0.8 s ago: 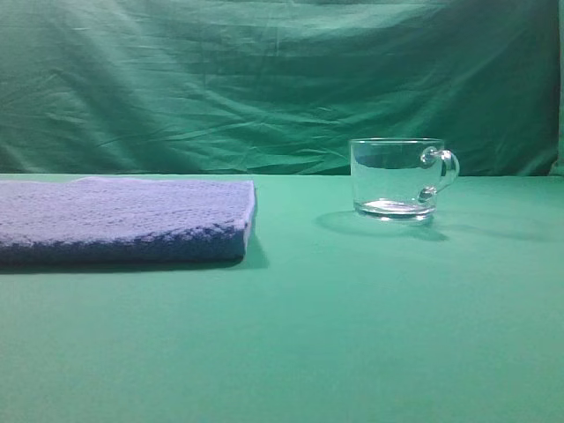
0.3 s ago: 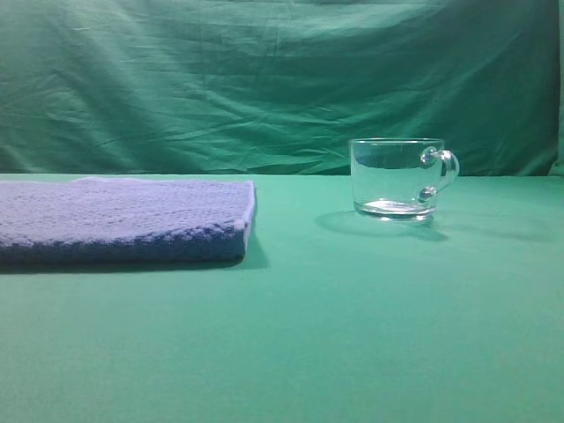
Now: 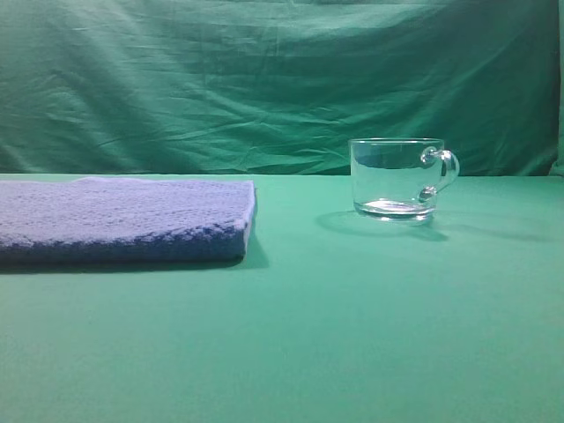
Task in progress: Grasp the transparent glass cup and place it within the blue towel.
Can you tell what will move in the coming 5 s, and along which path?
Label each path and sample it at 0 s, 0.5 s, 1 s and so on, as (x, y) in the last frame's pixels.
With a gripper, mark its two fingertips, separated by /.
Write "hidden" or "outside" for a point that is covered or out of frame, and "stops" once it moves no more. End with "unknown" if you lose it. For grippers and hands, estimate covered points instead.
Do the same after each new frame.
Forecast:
transparent glass cup: (401, 179) (401, 179) (401, 179) (401, 179) (401, 179) (401, 179) (401, 179) (396, 178) (371, 159) (159, 61) (76, 149)
black robot gripper: outside outside outside outside outside outside (415, 100)/(486, 128) (407, 171)/(453, 179) (405, 157)/(431, 152) (196, 67)/(215, 69) (112, 160)/(130, 158)

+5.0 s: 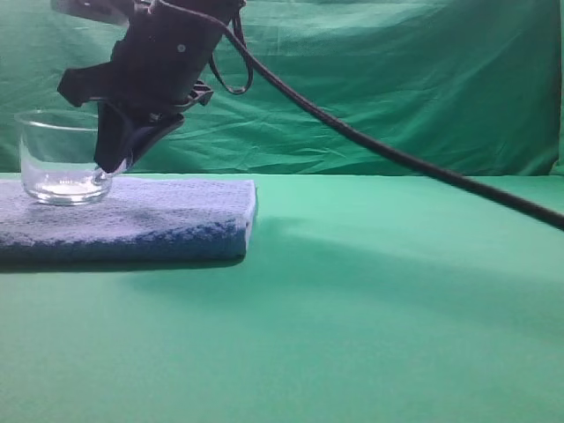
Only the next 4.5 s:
transparent glass cup: (70, 158) (66, 164) stops

